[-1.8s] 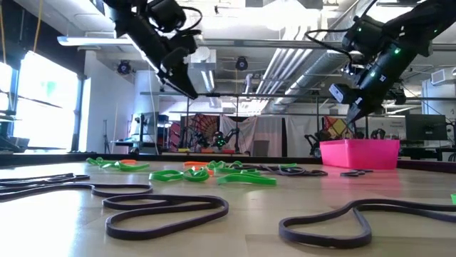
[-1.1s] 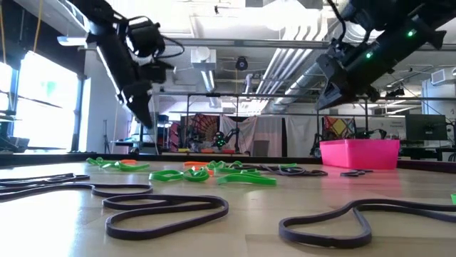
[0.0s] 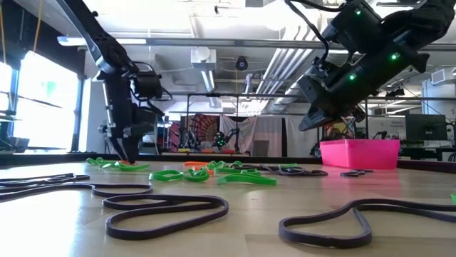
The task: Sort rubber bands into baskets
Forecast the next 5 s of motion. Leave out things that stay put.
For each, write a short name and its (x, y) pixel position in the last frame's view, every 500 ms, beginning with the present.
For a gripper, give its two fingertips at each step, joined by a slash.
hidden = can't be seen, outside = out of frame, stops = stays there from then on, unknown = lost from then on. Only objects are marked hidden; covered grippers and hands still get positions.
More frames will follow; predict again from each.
orange rubber band: (128, 162) (134, 159) (164, 140) (200, 107) (215, 91) (220, 87) (221, 102) (217, 147) (222, 166) stops
robot's left gripper: (127, 162)/(132, 163) (131, 159)/(131, 159) (161, 136)/(161, 136) (205, 94)/(205, 94) (217, 77)/(217, 77) (218, 75)/(218, 75) (218, 79)/(218, 77) (219, 80)/(219, 80) (208, 95)/(208, 95) (203, 101)/(203, 101) (205, 98)/(205, 98)
robot's right gripper: (300, 129)/(300, 129) (299, 129)/(299, 129) (295, 130)/(297, 130) (262, 108)/(267, 108) (235, 92)/(241, 88) (223, 75)/(226, 72) (228, 74)/(229, 74) (235, 83)/(235, 82) (229, 132)/(230, 132) (232, 151)/(239, 154) (228, 165)/(230, 165)

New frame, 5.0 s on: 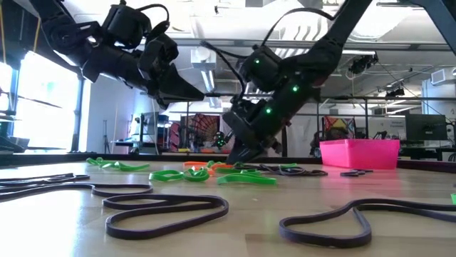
orange rubber band: (222, 166) (234, 147) (264, 121) (311, 123) hidden hidden hidden hidden hidden hidden hidden
robot's left gripper: (205, 98)/(205, 98) (205, 95)/(205, 95) (205, 96)/(205, 96) (205, 97)/(205, 97) (205, 97)/(205, 97) (205, 97)/(205, 97) (206, 96)/(206, 96) (204, 101)/(204, 101) (198, 113)/(198, 113) (179, 136)/(181, 136) (191, 123)/(194, 123)
robot's right gripper: (228, 165)/(230, 165) (234, 148)/(234, 148) (262, 103)/(262, 103) (316, 111)/(316, 111) (363, 136)/(363, 136) (361, 143)/(364, 141) (346, 129)/(347, 129) (299, 123)/(299, 123) (288, 133)/(288, 133) stops

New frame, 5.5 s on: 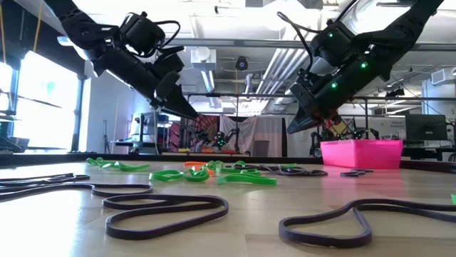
orange rubber band: (196, 164) (196, 164) (196, 164) (197, 164) (198, 165) (209, 160) (225, 148) (238, 119) (248, 98) (253, 91) (273, 95)
robot's left gripper: (195, 117)/(198, 116) (200, 127)/(203, 126) (194, 153)/(196, 155) (194, 167)/(195, 169) (199, 167)/(199, 167) (208, 164)/(208, 164) (229, 146)/(229, 146) (240, 110)/(240, 110) (251, 90)/(251, 90) (255, 79)/(255, 79) (255, 81)/(255, 76)
robot's right gripper: (288, 131)/(288, 131) (283, 126)/(283, 126) (283, 126)/(283, 126) (283, 126)/(283, 126) (281, 125)/(281, 125) (283, 125)/(283, 125) (281, 125)/(283, 125) (273, 117)/(275, 118) (262, 88)/(263, 86) (262, 81)/(262, 81) (271, 84)/(271, 84)

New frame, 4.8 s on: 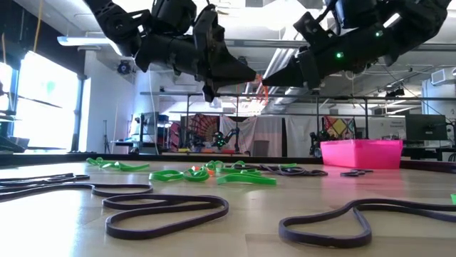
orange rubber band: (259, 90) (294, 101) (336, 121) (352, 128) (360, 137) hidden hidden hidden hidden hidden hidden
robot's left gripper: (256, 78)/(256, 75) (252, 86)/(254, 82) (249, 95)/(251, 90) (249, 95)/(251, 91) (249, 96)/(251, 92) (235, 90)/(235, 87) (231, 89)/(231, 88) (218, 109)/(218, 109) (218, 111)/(217, 109) (218, 114)/(217, 111) (219, 127)/(218, 126)
robot's right gripper: (263, 83)/(263, 83) (298, 88)/(298, 88) (341, 109)/(341, 109) (361, 122)/(361, 122) (361, 129)/(363, 128) (346, 109)/(352, 107) (328, 101)/(329, 101) (306, 122)/(306, 122) (278, 129)/(278, 129) (273, 140)/(273, 140) (269, 141)/(269, 141)

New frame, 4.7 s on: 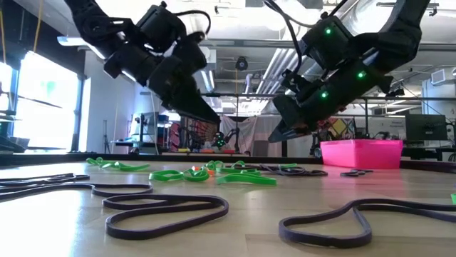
orange rubber band: (202, 171) (202, 171) (202, 171) (202, 171) (202, 171) (204, 168) (206, 164) (210, 156) (224, 132) (239, 107) (249, 94)
robot's left gripper: (220, 123)/(219, 121) (218, 127)/(216, 125) (219, 130)/(217, 127) (214, 150)/(212, 149) (210, 154)/(208, 154) (206, 176)/(205, 178) (205, 171)/(204, 172) (205, 145)/(205, 145) (228, 96)/(228, 96) (231, 94)/(231, 94) (239, 83)/(239, 83)
robot's right gripper: (270, 140)/(270, 140) (269, 140)/(269, 140) (266, 137)/(266, 137) (266, 137)/(266, 137) (266, 137)/(266, 137) (267, 138)/(267, 138) (267, 138)/(267, 138) (268, 139)/(268, 139) (257, 133)/(261, 135) (247, 111)/(253, 118) (242, 87)/(248, 93)

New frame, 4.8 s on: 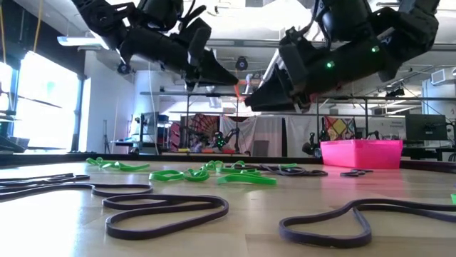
orange rubber band: (247, 92) (251, 96) (254, 100) (257, 96) (272, 93) (309, 103) (348, 129) hidden hidden hidden hidden
robot's left gripper: (238, 82)/(238, 82) (245, 88)/(245, 88) (245, 89)/(245, 89) (248, 84)/(248, 84) (246, 88)/(247, 86) (244, 92)/(246, 88) (242, 94)/(245, 91) (242, 96)/(244, 93) (240, 99)/(243, 96) (239, 101)/(242, 98) (238, 103)/(240, 101)
robot's right gripper: (246, 102)/(252, 107) (246, 90)/(253, 95) (250, 83)/(256, 82) (251, 92)/(256, 90) (262, 92)/(262, 92) (315, 100)/(315, 100) (355, 122)/(355, 122) (365, 152)/(366, 152) (362, 157)/(370, 154) (353, 144)/(364, 141) (336, 128)/(348, 127)

